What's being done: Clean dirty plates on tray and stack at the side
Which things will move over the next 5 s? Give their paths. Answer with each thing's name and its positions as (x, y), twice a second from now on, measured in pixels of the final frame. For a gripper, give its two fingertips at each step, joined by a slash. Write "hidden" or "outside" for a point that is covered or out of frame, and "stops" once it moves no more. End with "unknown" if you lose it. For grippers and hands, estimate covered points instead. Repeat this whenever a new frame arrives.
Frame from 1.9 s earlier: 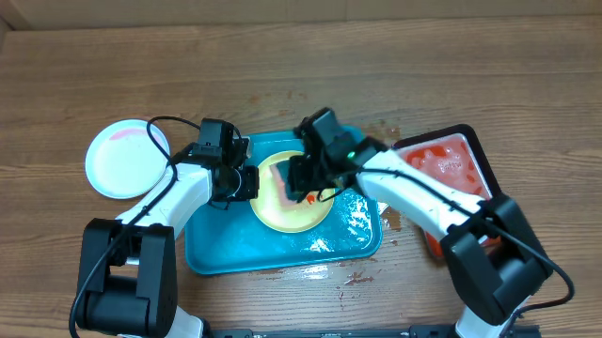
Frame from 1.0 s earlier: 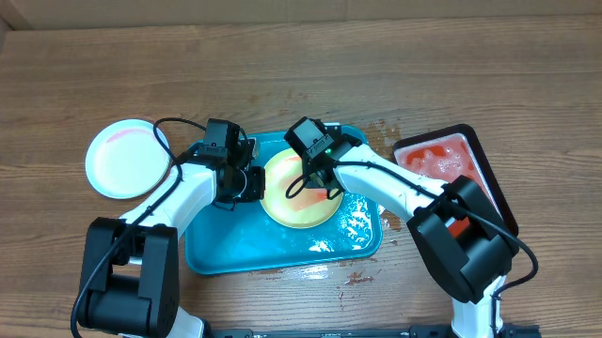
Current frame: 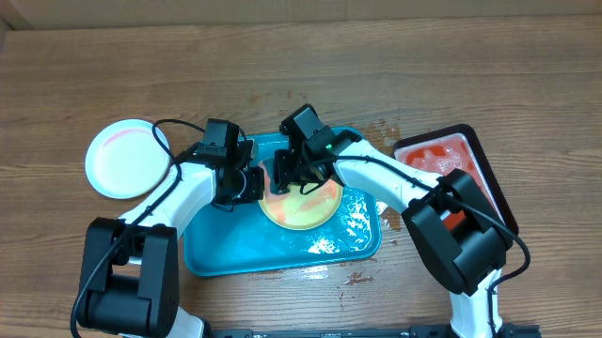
pink sponge: (275, 179) (304, 184) (323, 195) (304, 202) (302, 183) (325, 178) (325, 182) (318, 185) (314, 181) (326, 184) (324, 173)
robot's right gripper: (277, 175)/(277, 175) (330, 166)/(330, 166) (330, 194)/(330, 194) (286, 217)/(286, 217) (310, 179)/(310, 179) (336, 172)/(336, 172) (343, 174)/(343, 174) (319, 188)/(320, 188) (321, 170)/(321, 170) (341, 186)/(341, 186) (328, 167)/(328, 167)

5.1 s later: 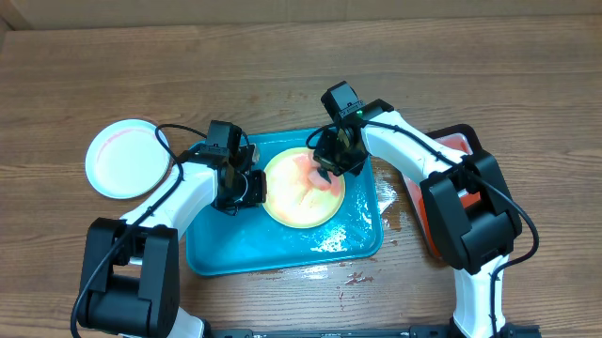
yellow plate: (303, 188) (299, 185) (300, 188) (305, 195) (304, 194) (300, 168) (295, 168) (288, 190) (284, 202) stops
pink sponge: (323, 169) (290, 173) (306, 170) (328, 182) (337, 172) (362, 166) (373, 165) (370, 164) stops
robot's left gripper: (261, 199)/(262, 199) (259, 200)/(260, 200) (259, 200)/(259, 200) (263, 198)/(263, 198) (261, 197)/(261, 197) (258, 180)/(258, 180) (266, 159)/(266, 159) (252, 157)/(252, 157) (255, 159)/(255, 159) stops
robot's right gripper: (325, 165)/(325, 165) (293, 167)/(294, 167) (305, 171)/(306, 171) (336, 177)/(336, 177) (342, 167)/(343, 167) (399, 145)/(405, 146) (464, 141)/(464, 141) (399, 165)/(419, 170) (333, 183)/(366, 174) (343, 172)/(373, 152) (345, 177)/(374, 155)

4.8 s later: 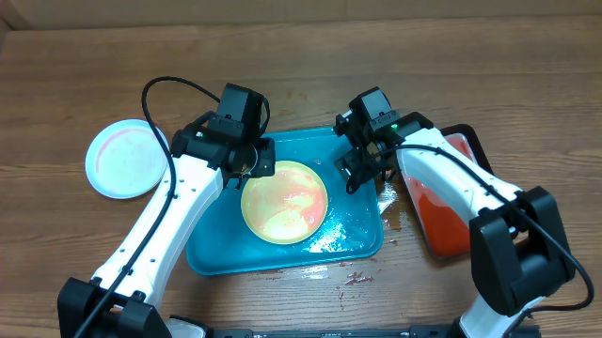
pink sponge: (365, 167) (370, 164) (373, 160) (373, 152) (402, 158) (448, 182) (453, 186) stops
robot's left gripper: (258, 162)/(258, 162) (258, 163)/(258, 163) (258, 163)/(259, 163) (259, 163)/(259, 163) (259, 162)/(259, 162) (259, 162)/(259, 162) (244, 163)/(274, 162) (230, 193)/(263, 189) (244, 221)/(268, 214) (241, 218)/(261, 209) (246, 208)/(275, 194)
robot's right gripper: (345, 175)/(374, 153) (351, 176)/(371, 161) (360, 164)/(365, 161) (359, 151)/(363, 149) (395, 147)/(399, 145) (449, 178)/(456, 179) (437, 182)/(473, 191) (439, 130)/(487, 146) (426, 109)/(476, 125) (413, 114)/(463, 128) (412, 117)/(461, 131)

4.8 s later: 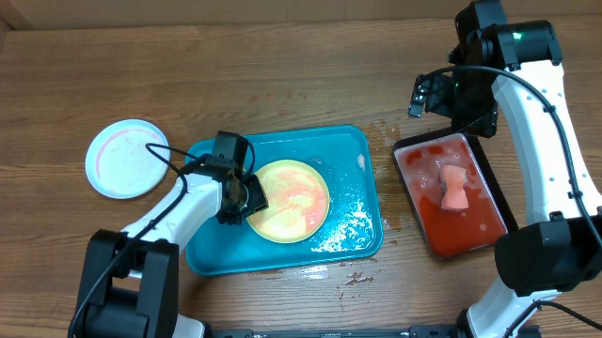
yellow plate: (287, 201) (291, 200) (294, 199) (297, 198) (299, 197) (285, 180) (267, 159) (254, 143) (256, 146) (249, 134) (247, 128)
robot's left gripper: (247, 212)/(264, 204) (252, 207)/(273, 196) (246, 206)/(283, 192) (258, 205)/(273, 200) (265, 206)/(266, 206) (243, 183)/(244, 183) (232, 159)/(232, 159) (222, 147)/(222, 147) (232, 139)/(232, 139) (229, 128)/(229, 128) (229, 120)/(229, 120)

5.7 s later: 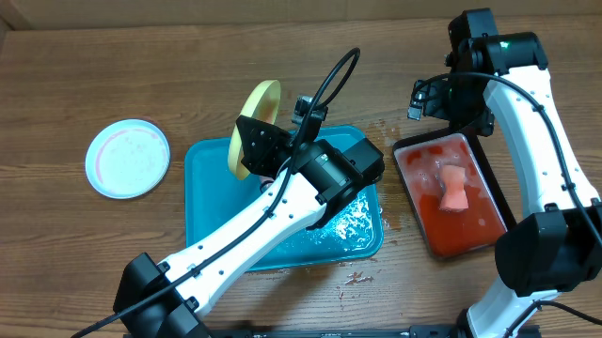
yellow plate: (254, 130) (253, 130) (265, 144) (265, 144) (257, 136) (248, 128) (259, 136) (247, 141) (144, 134) (121, 180) (125, 164)
robot's left gripper: (239, 121)/(239, 122) (238, 121)/(238, 121) (251, 134)/(251, 134) (254, 134)/(254, 134) (239, 138)/(239, 138) (220, 132)/(220, 132) (226, 135)/(227, 135) (211, 136)/(211, 136) (94, 169)/(95, 169) (93, 210)/(93, 210) (101, 192)/(111, 177)

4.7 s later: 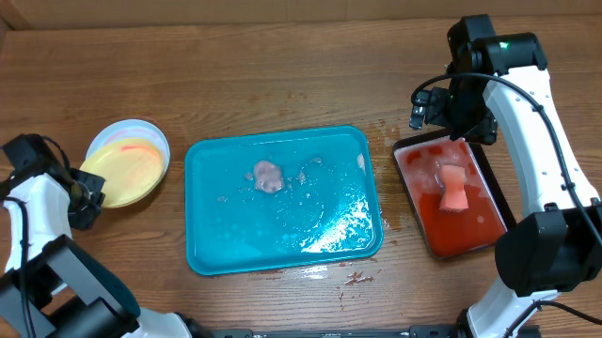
yellow plate: (121, 173) (127, 158) stops
robot's left gripper: (98, 205)/(98, 205) (107, 191)/(128, 163) (138, 152)/(177, 131) (171, 129)/(224, 120) (81, 176)/(153, 155) (59, 211)/(134, 187) (66, 222)/(140, 200) (120, 219)/(188, 214) (125, 186)/(198, 206) (119, 146)/(198, 165) (154, 185)/(223, 203)
robot's right gripper: (417, 128)/(466, 138) (417, 128)/(466, 138) (417, 123)/(467, 133) (459, 97)/(521, 108) (521, 138)/outside (519, 169)/(599, 181) stops

